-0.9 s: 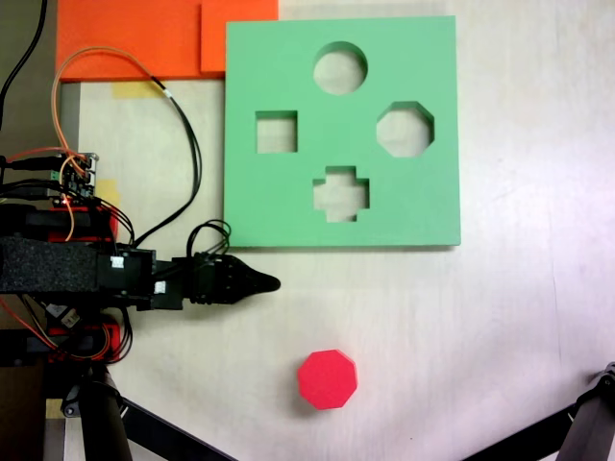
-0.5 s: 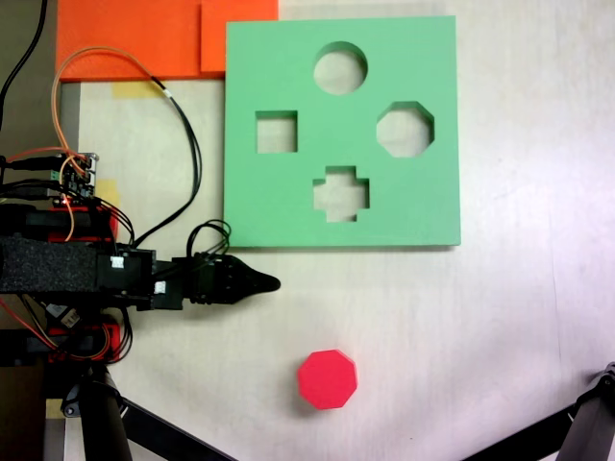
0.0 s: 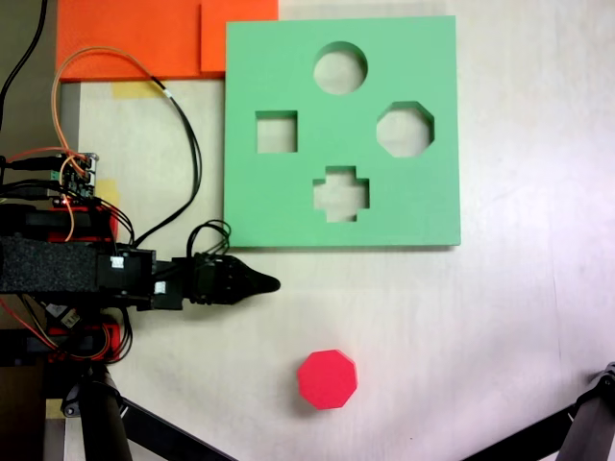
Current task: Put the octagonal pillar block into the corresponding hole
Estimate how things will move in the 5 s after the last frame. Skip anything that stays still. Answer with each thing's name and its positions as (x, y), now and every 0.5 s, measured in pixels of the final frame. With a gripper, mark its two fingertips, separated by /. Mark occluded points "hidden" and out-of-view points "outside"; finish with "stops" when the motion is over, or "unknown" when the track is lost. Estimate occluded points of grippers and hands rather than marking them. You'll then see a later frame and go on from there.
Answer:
red octagonal block: (328, 378) (328, 378) (328, 378) (328, 378) (327, 378) (325, 369) (324, 329) (364, 185) (364, 167) (382, 145) (401, 122)
black robot gripper: (278, 282)/(280, 286) (266, 282)/(280, 324) (294, 307)/(304, 368) (321, 332)/(328, 413) (332, 345)/(332, 419) (329, 340)/(320, 395) (328, 298)/(321, 358) (370, 157)/(369, 216) (364, 140)/(376, 194) (381, 118)/(398, 170) (397, 95)/(421, 146)

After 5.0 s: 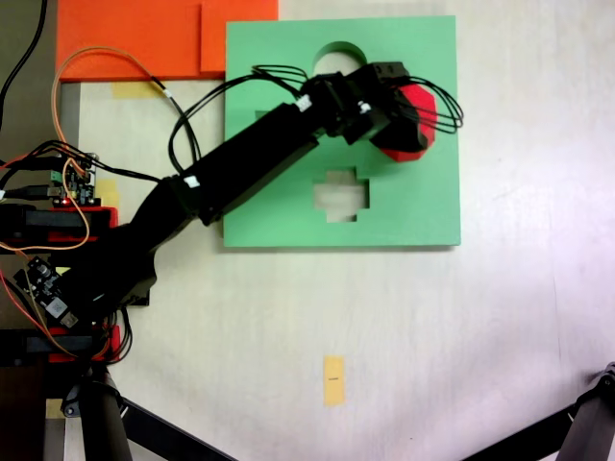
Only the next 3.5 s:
black robot gripper: (397, 95)/(421, 146) (403, 94)/(414, 149) (407, 92)/(410, 151) (411, 90)/(432, 145) (389, 81)/(414, 157) (366, 72)/(395, 169) (324, 227)/(343, 281) (290, 287)/(297, 304)

